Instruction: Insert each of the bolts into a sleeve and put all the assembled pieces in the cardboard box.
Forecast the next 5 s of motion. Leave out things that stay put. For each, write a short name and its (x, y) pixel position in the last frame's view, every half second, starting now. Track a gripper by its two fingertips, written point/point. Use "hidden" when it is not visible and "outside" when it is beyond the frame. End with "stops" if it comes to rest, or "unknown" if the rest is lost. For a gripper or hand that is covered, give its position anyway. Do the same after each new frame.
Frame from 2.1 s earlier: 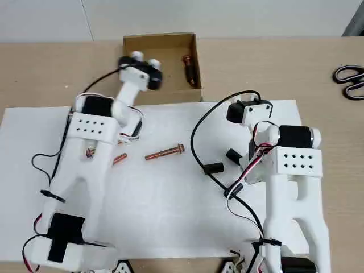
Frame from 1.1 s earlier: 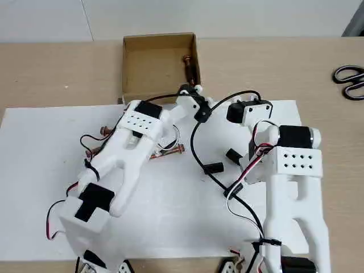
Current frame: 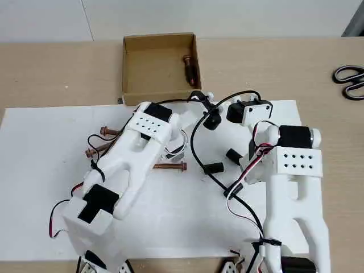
copper bolt: (167, 166) (167, 166) (167, 166) (167, 166) hidden hidden hidden hidden hidden (114, 97) (110, 104)
left gripper: (171, 148)/(162, 160) (173, 144)/(164, 156) (169, 156)/(161, 167) (170, 157)/(161, 169) (169, 159)/(162, 169) (168, 160)/(162, 168) (166, 148)/(161, 156) (163, 127)/(158, 134) (132, 105)/(135, 110) (110, 95)/(119, 98) (104, 102)/(116, 102)
right gripper: (249, 165)/(259, 164) (249, 165)/(259, 164) (249, 165)/(259, 164) (249, 165)/(259, 164) (249, 165)/(259, 164) (249, 165)/(259, 164) (250, 167)/(260, 165) (253, 169)/(263, 167) (256, 174)/(268, 170) (256, 177)/(270, 172) (253, 173)/(267, 168)

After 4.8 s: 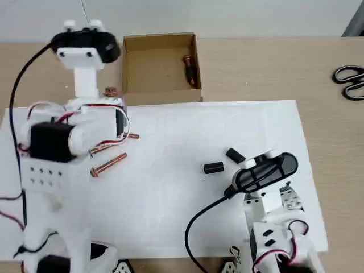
copper bolt: (110, 101) (109, 109) (116, 119) (126, 130) (140, 147) (152, 154) (158, 162) (164, 171) (166, 172) (171, 173) (171, 175)
black sleeve: hidden hidden (209, 155) (193, 160) (176, 170) (172, 175) hidden hidden hidden (172, 177) hidden
left gripper: (105, 100)/(115, 100) (103, 107)/(117, 104) (107, 115)/(119, 111) (117, 126)/(130, 121) (132, 141)/(144, 137) (143, 147)/(156, 143) (150, 157)/(164, 156) (156, 167)/(171, 168) (159, 168)/(173, 170) (162, 169)/(178, 185) (158, 165)/(179, 172)
right gripper: (254, 177)/(268, 172) (250, 166)/(264, 162) (216, 162)/(230, 156) (185, 165)/(199, 159) (168, 175)/(183, 168) (163, 180)/(179, 173) stops

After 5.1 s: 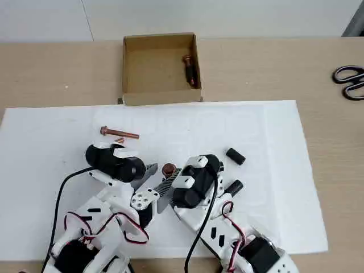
copper bolt: (171, 176) (171, 176) (181, 169) (203, 155) hidden (189, 70) (183, 58) (179, 48) hidden (169, 68) (169, 68)
black sleeve: hidden hidden (182, 172) (203, 151) (200, 115) (189, 73) (183, 59) (179, 48) hidden (169, 69) (169, 69)
left gripper: (157, 164)/(180, 169) (145, 154)/(161, 159) (112, 143)/(118, 142) (80, 144)/(86, 144) (81, 150)/(86, 149) (83, 156)/(89, 154) stops
right gripper: (166, 181)/(180, 173) (165, 181)/(180, 174) (175, 174)/(189, 168) (195, 153)/(210, 148) (192, 119)/(206, 114) (183, 78)/(196, 74) (178, 64)/(190, 60) (172, 55)/(184, 51) (168, 65)/(180, 60) (171, 76)/(187, 69) (184, 96)/(199, 90)

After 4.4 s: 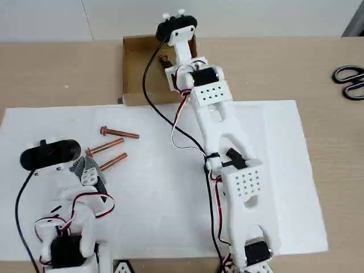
black sleeve: (235, 156) hidden hidden hidden hidden hidden hidden hidden (235, 156) (231, 154) (229, 154)
right gripper: (169, 72)/(184, 65) (182, 92)/(196, 86) (195, 112)/(209, 107) (206, 131)/(220, 126) (213, 141)/(227, 136) (220, 152)/(234, 146) (224, 159)/(239, 153) (226, 159)/(240, 153) (227, 159)/(242, 153) (222, 154)/(236, 149) (219, 153)/(234, 149)

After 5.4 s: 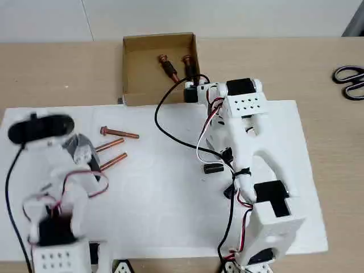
black sleeve: (229, 155) (230, 159) (231, 160) (235, 161) (236, 160) (239, 151) (257, 149) (256, 151) (255, 155) stops
left gripper: (75, 135)/(81, 134) (77, 114)/(85, 112) (81, 136)/(93, 133) (86, 143)/(98, 140) (88, 145)/(100, 144) (84, 140)/(97, 136) (86, 142)/(101, 143) (83, 136)/(98, 139) (83, 137)/(98, 140) (85, 143)/(101, 152) (85, 142)/(100, 150)
right gripper: (220, 154)/(234, 151) (222, 158)/(236, 155) (224, 159)/(237, 157) (228, 159)/(241, 159) (229, 157)/(241, 158) (233, 148)/(245, 148) (251, 146)/(263, 147) (250, 148)/(262, 149) (249, 152)/(260, 153) stops

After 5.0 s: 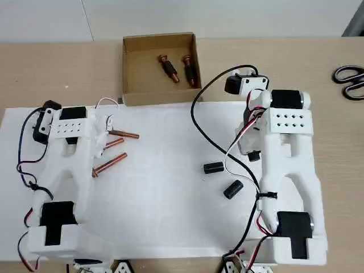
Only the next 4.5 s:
copper bolt: (105, 147) (105, 147) (105, 147) (103, 144) (100, 141) (97, 138) (102, 128) (106, 117) (108, 125) (110, 135)
black sleeve: (255, 155) (255, 155) (255, 155) (255, 155) (255, 155) (255, 155) hidden hidden (247, 155) hidden
left gripper: (85, 142)/(100, 150) (87, 144)/(96, 154) (88, 146)/(91, 158) (89, 140)/(89, 151) (90, 135)/(88, 144) (91, 130)/(86, 136) (94, 115)/(96, 119) (97, 101)/(105, 101) (100, 118)/(111, 116) (104, 133)/(116, 130)
right gripper: (249, 152)/(260, 153) (249, 152)/(260, 153) (249, 152)/(260, 153) (249, 152)/(260, 153) (249, 152)/(260, 153) (249, 152)/(260, 153) (245, 157)/(257, 157) (241, 162)/(254, 160) (240, 162)/(254, 159) (225, 162)/(239, 157)

